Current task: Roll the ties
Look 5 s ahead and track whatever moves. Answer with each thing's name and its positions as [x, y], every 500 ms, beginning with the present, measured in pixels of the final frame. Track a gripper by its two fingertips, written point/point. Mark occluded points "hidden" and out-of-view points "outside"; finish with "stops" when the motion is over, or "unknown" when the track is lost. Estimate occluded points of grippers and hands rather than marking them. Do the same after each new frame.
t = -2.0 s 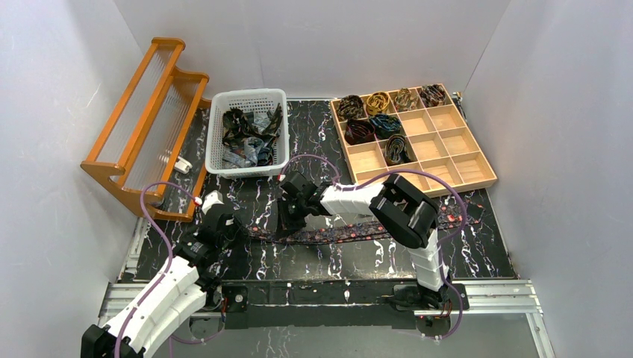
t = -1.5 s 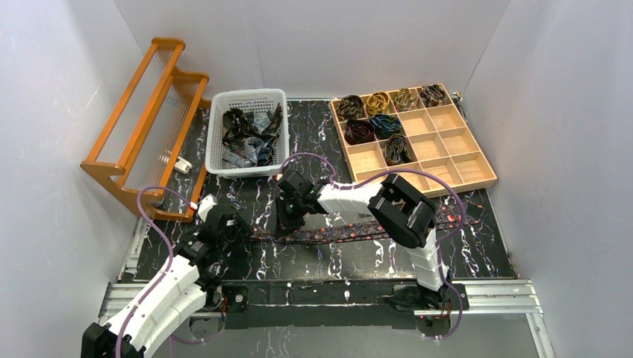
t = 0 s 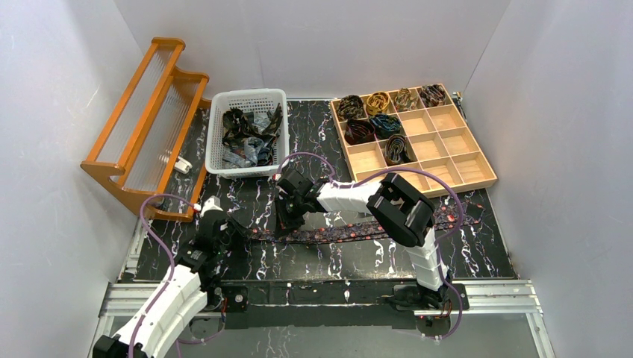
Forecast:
robot's left gripper: [252, 232]/[252, 232] [251, 226]/[251, 226] [250, 221]/[250, 221] [264, 219]/[264, 219] [277, 219]/[277, 219] [286, 229]/[286, 229] [292, 226]/[292, 226] [295, 229]/[305, 227] [275, 223]/[292, 219] [265, 226]/[281, 217] [270, 234]/[285, 225]
robot's right gripper: [276, 236]/[276, 236] [275, 234]/[275, 234] [276, 234]/[276, 234] [277, 233]/[277, 233] [282, 226]/[282, 226] [304, 206]/[305, 206] [309, 210]/[310, 211] [308, 214]/[317, 215] [295, 219]/[308, 221] [295, 228]/[300, 229] [304, 235]/[304, 235]

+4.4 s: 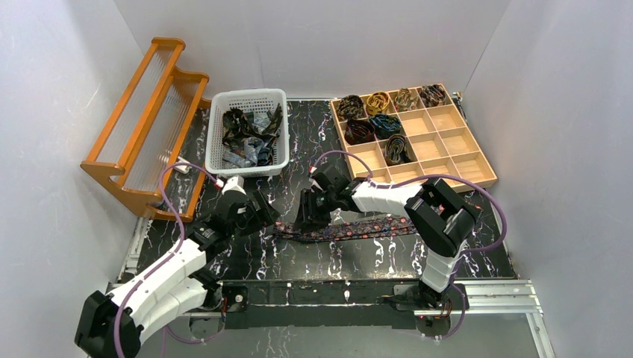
robot's left gripper: [262, 222]/[279, 214] [269, 235]/[284, 226] [274, 235]/[286, 227] [279, 235]/[287, 230] [281, 236]/[287, 233] [282, 237]/[282, 237] [272, 236]/[272, 236] [257, 238]/[270, 231] [242, 237]/[259, 224] [239, 238]/[256, 223] [243, 241]/[258, 227]
robot's right gripper: [294, 228]/[303, 230] [302, 234]/[302, 234] [306, 234]/[307, 234] [308, 235]/[309, 235] [307, 235]/[308, 235] [304, 233]/[307, 233] [296, 224]/[304, 224] [279, 222]/[294, 208] [277, 244]/[280, 218] [273, 243]/[272, 226] [273, 245]/[272, 227]

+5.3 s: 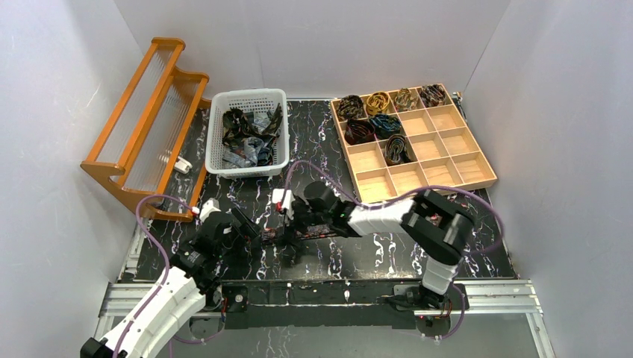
robot's left gripper: [244, 242]/[260, 228] [252, 241]/[266, 229] [254, 241]/[265, 232] [256, 240]/[267, 232] [260, 239]/[270, 232] [262, 238]/[269, 233] [264, 235]/[264, 235] [253, 228]/[253, 228] [246, 221]/[246, 221] [250, 220]/[250, 220] [262, 219]/[263, 219]
robot's right gripper: [276, 239]/[281, 213] [283, 208]/[302, 200] [289, 227]/[296, 228] [289, 234]/[292, 234] [288, 234]/[291, 235] [288, 234]/[291, 235] [285, 234]/[290, 234] [283, 233]/[289, 233] [287, 221]/[294, 221] [306, 207]/[313, 208] [317, 203]/[325, 205]

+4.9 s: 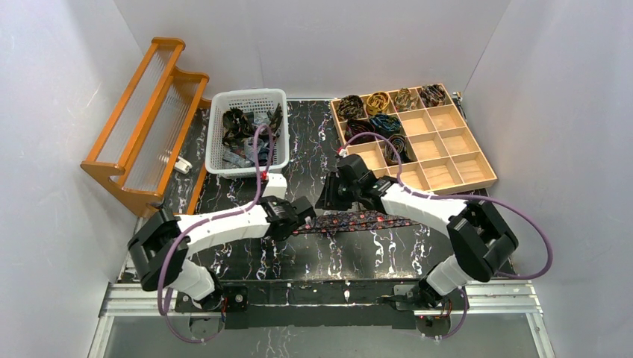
dark floral tie: [360, 221] [368, 221] [364, 221] [353, 222] [349, 222] stops
robot's left gripper: [260, 219]/[261, 219] [274, 222]/[278, 222] [289, 219]/[307, 217] [255, 219]/[275, 211] [241, 235]/[259, 223] [244, 238]/[261, 226] [243, 238]/[261, 226] [243, 238]/[261, 227] [242, 236]/[262, 223] [252, 235]/[270, 224] [264, 233]/[276, 225]
robot's right gripper: [316, 205]/[323, 206] [323, 204]/[332, 206] [324, 204]/[338, 207] [302, 202]/[312, 200] [284, 211]/[298, 211] [285, 223]/[296, 225] [280, 218]/[291, 220] [283, 221]/[292, 222] [288, 224]/[290, 225] [293, 230]/[295, 231] [293, 230]/[295, 231]

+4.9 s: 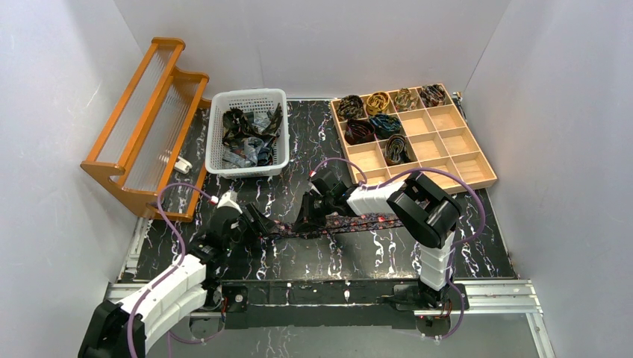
dark floral tie: [348, 222] [348, 222] [345, 222] [342, 223] [338, 223] [336, 223] [335, 230] [336, 235] stops
robot's left gripper: [262, 232]/[274, 224] [271, 232]/[276, 228] [269, 231]/[270, 231] [257, 226]/[258, 226] [249, 227]/[249, 227] [246, 225]/[247, 225] [248, 225]/[248, 225] [252, 227]/[253, 226] stops
robot's right gripper: [293, 230]/[295, 231] [293, 230]/[295, 231] [286, 221]/[296, 222] [279, 224]/[288, 224] [271, 228]/[279, 228] [291, 205]/[303, 205] [316, 223]/[327, 223] [308, 219]/[322, 219] [283, 235]/[297, 233] [273, 229]/[282, 230] [268, 231]/[276, 232]

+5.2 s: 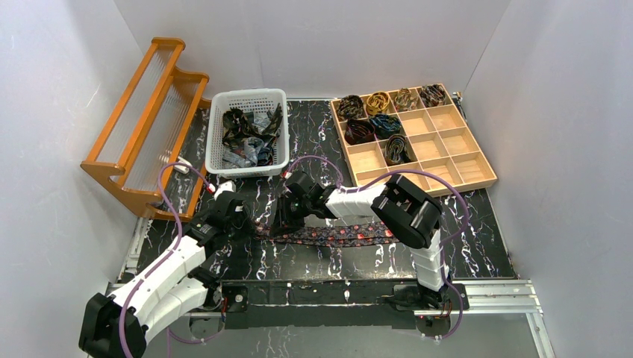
dark floral tie: [337, 235] [337, 235] [337, 235] [337, 235] [338, 235] [340, 234] [344, 233] [347, 233] [353, 233] [357, 232] [365, 232]
robot's left gripper: [252, 229]/[255, 228] [250, 229]/[255, 227] [251, 229]/[254, 227] [251, 226]/[254, 225] [254, 228]/[257, 227] [254, 224]/[256, 223] [255, 225]/[258, 224] [259, 225]/[262, 224] [272, 225]/[277, 225] [265, 218]/[268, 218] [266, 220]/[269, 220]
robot's right gripper: [270, 232]/[275, 233] [269, 236]/[273, 237] [268, 232]/[275, 232] [272, 233]/[275, 233] [271, 233]/[276, 233] [271, 228]/[276, 228] [269, 233]/[272, 233] [287, 220]/[292, 221] [313, 211]/[321, 213] [316, 216]/[324, 218] [316, 217]/[323, 219]

